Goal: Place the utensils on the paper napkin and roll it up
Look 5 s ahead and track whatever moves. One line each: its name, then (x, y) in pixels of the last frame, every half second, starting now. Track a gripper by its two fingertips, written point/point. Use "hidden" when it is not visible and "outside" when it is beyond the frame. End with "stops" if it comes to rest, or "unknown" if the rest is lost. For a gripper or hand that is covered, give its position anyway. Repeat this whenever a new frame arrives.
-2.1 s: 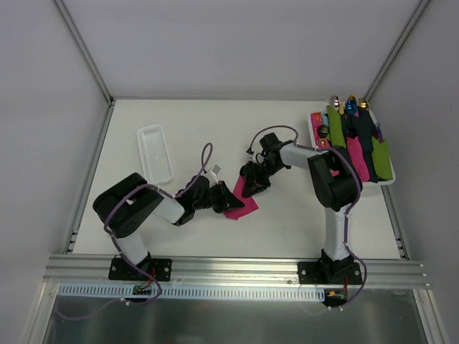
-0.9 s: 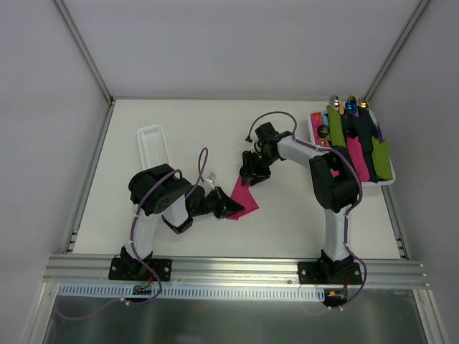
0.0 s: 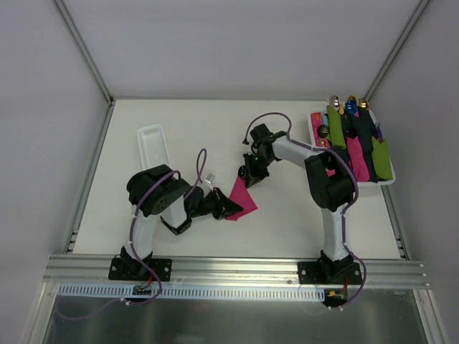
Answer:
pink napkin bundle with black utensils: (241, 200) (241, 200) (241, 200) (241, 200) (239, 200) (236, 201) (238, 199) (240, 191) (239, 189) (236, 193) (234, 195)
robot's left gripper: (242, 208)/(242, 208) (241, 208)/(242, 208) (242, 208)/(242, 208) (241, 208)/(242, 208) (241, 209)/(241, 208) (234, 207)/(238, 204) (210, 180)/(217, 178) (209, 184)/(215, 183) (215, 177)/(219, 181) (219, 177)/(222, 183) (225, 181)/(227, 188)
robot's right gripper: (246, 187)/(246, 187) (246, 183)/(253, 185) (241, 187)/(250, 189) (240, 190)/(246, 191) (241, 192)/(241, 192) (238, 194)/(238, 194) (239, 191)/(239, 191) (238, 183)/(238, 183) (238, 179)/(238, 179) (234, 186)/(234, 186) (230, 189)/(230, 189)

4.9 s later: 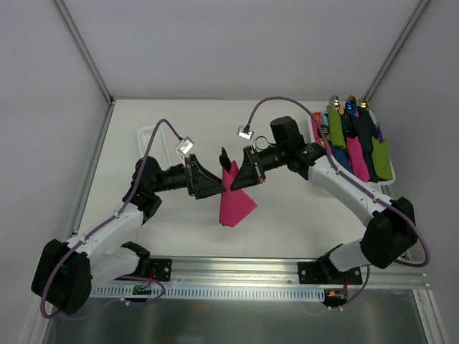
pink napkin bundle with black utensils: (234, 195) (233, 197) (233, 197) (233, 198) (229, 192) (220, 171) (221, 172) (222, 173) (223, 171) stops
robot's left gripper: (224, 181)/(226, 187) (229, 180)/(229, 187) (231, 182)/(231, 185) (232, 183)/(231, 184) (226, 174)/(226, 175) (211, 155)/(213, 155) (214, 157)/(216, 157) (216, 158)/(217, 157) (218, 154)/(219, 154) stops
robot's right gripper: (230, 188)/(230, 188) (229, 191)/(229, 191) (229, 192)/(229, 192) (230, 192)/(230, 192) (246, 167)/(248, 165) (241, 164)/(245, 160) (224, 178)/(234, 171) (218, 182)/(229, 175) (217, 185)/(227, 178) (219, 182)/(223, 180) (219, 182)/(222, 181)

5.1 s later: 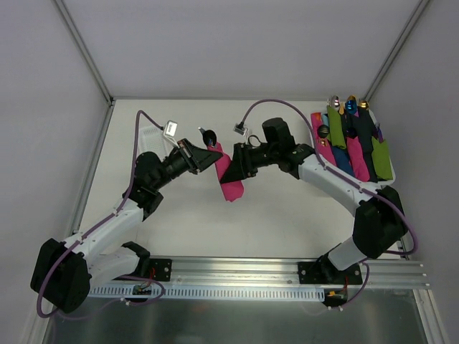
pink napkin bundle with black utensils: (226, 168) (227, 169) (228, 168) (227, 168) (225, 168) (227, 165) (227, 163) (241, 158) (284, 143) (346, 138) (350, 141)
robot's left gripper: (221, 153)/(222, 153) (218, 155)/(219, 155) (219, 154)/(220, 154) (220, 154)/(221, 153) (221, 153)/(222, 152) (224, 151)/(225, 151) (224, 150)/(225, 150) (222, 152)/(226, 152) (217, 155)/(228, 156) (216, 158)/(228, 159) (216, 160)/(229, 161)
robot's right gripper: (221, 181)/(225, 180) (246, 153)/(255, 147) (234, 169)/(240, 164) (230, 176)/(236, 171) (227, 180)/(231, 176) (227, 177)/(229, 176) (226, 177)/(226, 177) (233, 170)/(234, 169) (283, 156)/(284, 156) (345, 148)/(346, 148) (350, 151)/(351, 151)

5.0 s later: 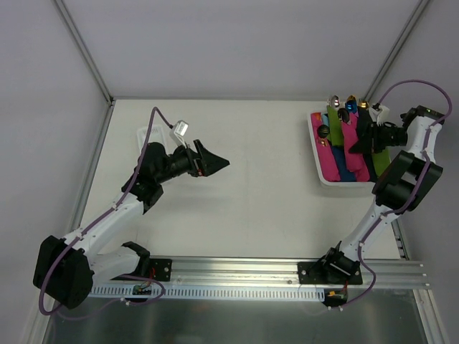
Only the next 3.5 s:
pink napkin bundle with black utensils: (350, 140) (347, 142) (345, 140) (342, 146) (341, 150) stops
robot's left gripper: (216, 160)/(228, 161) (217, 162)/(229, 162) (217, 162)/(229, 163) (217, 162)/(229, 163) (218, 163)/(230, 163) (218, 163)/(230, 163) (213, 166)/(227, 165) (187, 167)/(207, 163)
robot's right gripper: (350, 151)/(351, 151) (344, 155)/(345, 155) (344, 150)/(345, 150) (341, 157)/(341, 157) (340, 161)/(341, 161) (341, 162)/(343, 162) (348, 161)/(355, 162) (337, 140)/(357, 135)

